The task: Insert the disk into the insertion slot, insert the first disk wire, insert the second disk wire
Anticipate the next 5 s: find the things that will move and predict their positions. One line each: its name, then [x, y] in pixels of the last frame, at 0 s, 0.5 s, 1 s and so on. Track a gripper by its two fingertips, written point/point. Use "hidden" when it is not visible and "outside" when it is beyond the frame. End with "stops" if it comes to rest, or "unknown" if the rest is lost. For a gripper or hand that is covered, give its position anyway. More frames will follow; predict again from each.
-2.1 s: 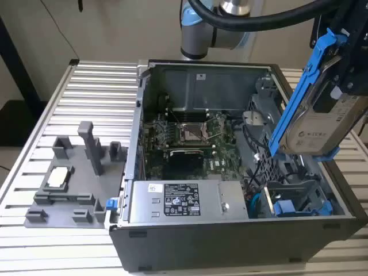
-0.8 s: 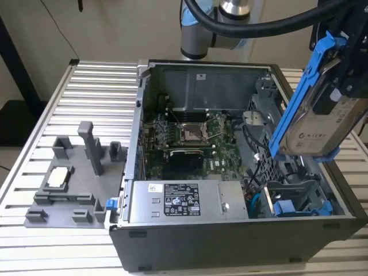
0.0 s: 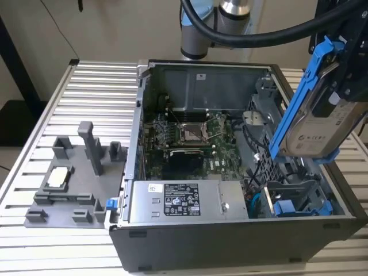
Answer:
hard disk in blue caddy: [328, 109] [328, 111] [327, 114] [326, 117] [326, 120] [325, 123] [324, 127] [323, 130] [322, 134] [322, 138] [321, 143]
gripper: [302, 110]/[308, 120] [302, 112]/[308, 122] [301, 113]/[307, 124] [301, 116]/[306, 126] [300, 119]/[306, 129] [299, 121]/[305, 132] [299, 124]/[304, 134] [298, 127]/[303, 137] [297, 131]/[302, 141] [298, 135]/[303, 145] [298, 138]/[303, 148]

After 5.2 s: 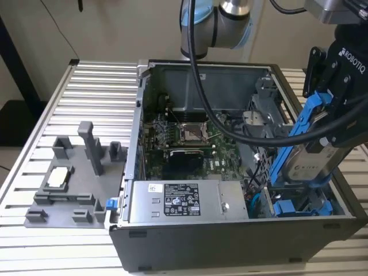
hard disk in blue caddy: [321, 144] [320, 147] [319, 151] [318, 154] [317, 157] [315, 160] [314, 163] [312, 168] [311, 172] [309, 174] [309, 175]
gripper: [298, 140]/[303, 150] [297, 143]/[301, 153] [296, 146]/[301, 156] [295, 149]/[300, 159] [295, 151]/[299, 161] [294, 153]/[299, 163] [292, 156]/[297, 167] [290, 160]/[294, 170] [287, 163]/[292, 173] [285, 166]/[290, 176] [285, 167]/[289, 177]

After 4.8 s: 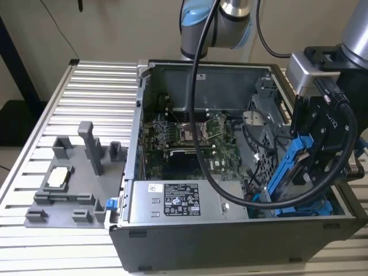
hard disk in blue caddy: [309, 175] [309, 175] [302, 186] [290, 205] stops
gripper: [285, 167]/[289, 177] [285, 167]/[289, 177] [284, 167]/[289, 177] [284, 165]/[290, 179] [288, 160]/[294, 173] [292, 154]/[298, 168] [294, 153]/[300, 167] [297, 149]/[302, 163] [301, 146]/[307, 160] [304, 144]/[310, 158] [305, 141]/[311, 154]

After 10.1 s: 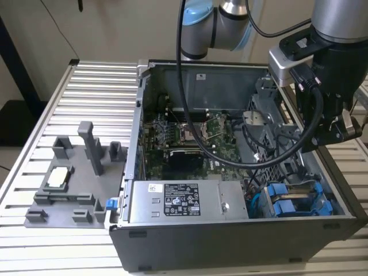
gripper: [303, 147]/[305, 151] [303, 147]/[305, 151] [304, 148]/[306, 151] [306, 149]/[308, 153] [308, 151]/[310, 155] [307, 153]/[310, 156] [306, 154]/[309, 158] [305, 155]/[307, 159] [305, 157]/[307, 161] [305, 160]/[307, 164] [305, 163]/[307, 167]

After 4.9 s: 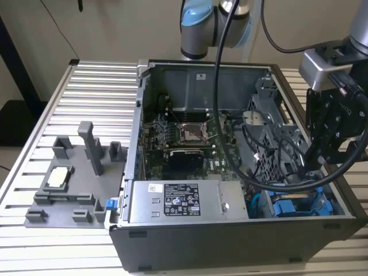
gripper: [305, 162]/[307, 166] [305, 165]/[307, 169] [305, 167]/[307, 171] [305, 168]/[307, 172] [304, 169]/[306, 173] [303, 170]/[305, 174] [302, 171]/[304, 175] stops

